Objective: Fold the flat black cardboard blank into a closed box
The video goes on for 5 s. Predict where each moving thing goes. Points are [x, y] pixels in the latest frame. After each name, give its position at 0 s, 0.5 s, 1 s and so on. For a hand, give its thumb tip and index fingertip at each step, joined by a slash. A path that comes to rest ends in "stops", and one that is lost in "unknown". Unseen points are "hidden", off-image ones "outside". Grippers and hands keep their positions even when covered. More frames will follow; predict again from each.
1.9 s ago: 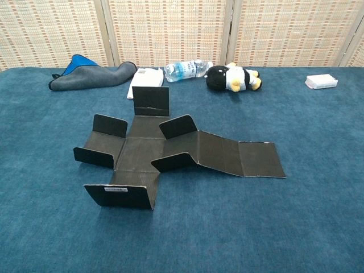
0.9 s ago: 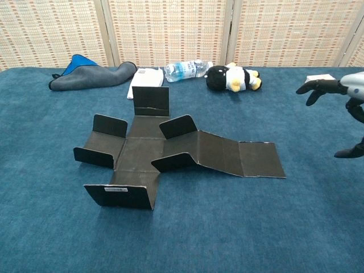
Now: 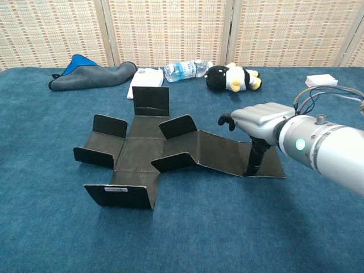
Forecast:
left robot hand: outside outside outside outside outside outside [11, 152]/[35, 92] [49, 160]/[73, 105] [67, 165]/[92, 110] [81, 166]/[105, 111] [88, 163]/[108, 106]
right robot hand: [245, 175]/[220, 124] [232, 176]/[212, 123] [220, 178]/[204, 126] [219, 178]/[204, 129] [220, 176]/[202, 131] [222, 169]/[197, 126] [224, 165]/[197, 123] [223, 165]/[197, 123] [223, 165]/[197, 122] [221, 165]/[196, 122] [218, 165]/[189, 122]

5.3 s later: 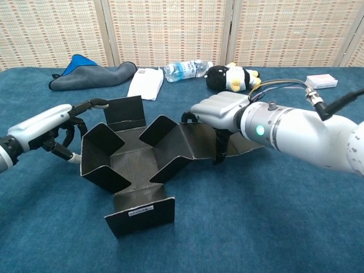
black cardboard box blank: [157, 159] [153, 162] [149, 164] [148, 164] [146, 162] [146, 161] [146, 160] [146, 161] [142, 160] [135, 155] [127, 147]
left robot hand: [91, 160]/[108, 106] [91, 162]/[109, 115] [98, 170]/[117, 122] [104, 169]/[122, 122] [109, 171]/[128, 125] [116, 168]/[132, 125] [119, 167]/[134, 127] [121, 164]/[135, 128] [119, 163]/[132, 128] [110, 156]/[123, 125] [100, 146]/[111, 120]
right robot hand: [216, 163]/[184, 122] [210, 156]/[172, 118] [202, 147]/[156, 115] [196, 144]/[147, 116] [190, 142]/[138, 116] [189, 138]/[135, 116] [189, 138]/[135, 117] [189, 138]/[136, 117] [186, 138]/[128, 109] [201, 132]/[148, 87] [220, 125]/[178, 64]

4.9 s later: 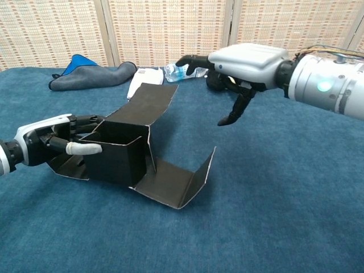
black cardboard box blank: [129, 149] [118, 131] [102, 102] [100, 94] [108, 98] [115, 106] [118, 118] [126, 142] [127, 140] [129, 142] [134, 145]
left robot hand: [101, 148]/[112, 122] [90, 130]/[101, 108] [73, 98]/[86, 79] [75, 85]/[88, 71] [83, 93]/[96, 80] [93, 111]/[105, 91] [100, 135]/[110, 105] [109, 155]/[121, 121] [111, 156]/[123, 119] [113, 159]/[125, 121] [114, 159]/[124, 123]
right robot hand: [219, 124]/[176, 64] [229, 129]/[191, 64] [221, 126]/[188, 55] [193, 125]/[166, 47] [185, 120]/[149, 36] [177, 124]/[136, 41] [178, 140]/[134, 71] [177, 161]/[131, 104] [170, 161]/[123, 111] [162, 162]/[124, 125] [161, 165]/[131, 141]

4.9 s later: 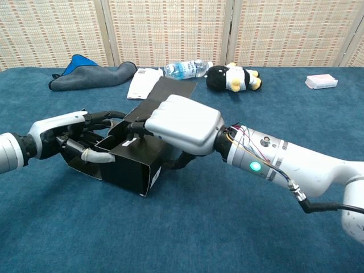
black cardboard box blank: [133, 146] [142, 144] [143, 143] [146, 138] [142, 143] [142, 143] [142, 143] [137, 142] [132, 133] stops
left robot hand: [114, 159]/[125, 123] [113, 158]/[123, 125] [110, 157]/[124, 125] [102, 149]/[119, 117] [84, 143]/[101, 98] [76, 141]/[94, 93] [71, 145]/[89, 97] [65, 142]/[84, 95] [57, 140]/[76, 94] [58, 142]/[76, 95] [54, 141]/[72, 95]
right robot hand: [161, 165]/[129, 137] [162, 167]/[143, 155] [163, 163]/[144, 151] [171, 152]/[148, 139] [199, 143]/[156, 100] [227, 171]/[206, 111] [215, 213]/[204, 146] [168, 197]/[168, 138] [157, 162]/[167, 113] [162, 159]/[169, 111] [158, 161]/[164, 113]

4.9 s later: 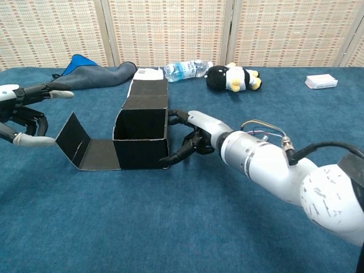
black cardboard box blank: [131, 132] [130, 131] [133, 122] [148, 96] [146, 83] [137, 96] [133, 104] [130, 110] [129, 115] [127, 118] [124, 125]
left robot hand: [56, 141]/[73, 95] [49, 138]/[67, 92] [46, 130]/[60, 84] [46, 114]/[50, 64] [64, 98]/[57, 45] [68, 85]/[65, 29] [77, 89]/[75, 26] [86, 101]/[97, 30] [92, 115]/[119, 49] [93, 131]/[134, 82] [94, 145]/[130, 114]
right robot hand: [159, 162]/[164, 113] [156, 158]/[163, 112] [160, 149]/[169, 107] [175, 125]/[188, 89] [173, 115]/[189, 83] [160, 128]/[176, 92] [154, 134]/[169, 98] [150, 136]/[163, 101] [146, 138]/[159, 102] [145, 142]/[155, 104] [143, 145]/[152, 107]

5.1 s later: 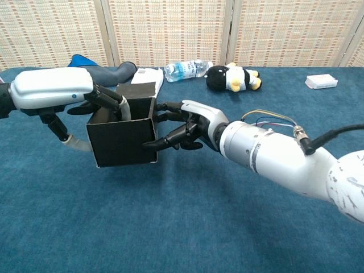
black cardboard box blank: [123, 126] [125, 126] [129, 123] [133, 124] [142, 131] [141, 139] [147, 140] [147, 139] [147, 140] [147, 140] [148, 134]
left robot hand: [94, 148]/[127, 122] [98, 151]/[119, 126] [100, 144]/[114, 123] [95, 139]/[124, 108] [73, 126]/[110, 71] [56, 119]/[87, 66] [55, 121]/[82, 69] [62, 126]/[79, 79] [94, 150]/[105, 99] [125, 163]/[123, 113] [123, 155]/[118, 108]
right robot hand: [143, 146]/[151, 107] [144, 146]/[151, 106] [144, 148]/[153, 105] [148, 149]/[156, 107] [159, 156]/[164, 113] [157, 167]/[163, 119] [166, 167]/[172, 113] [209, 144]/[213, 88] [254, 78]/[264, 23] [266, 76]/[278, 22] [270, 76]/[282, 23]

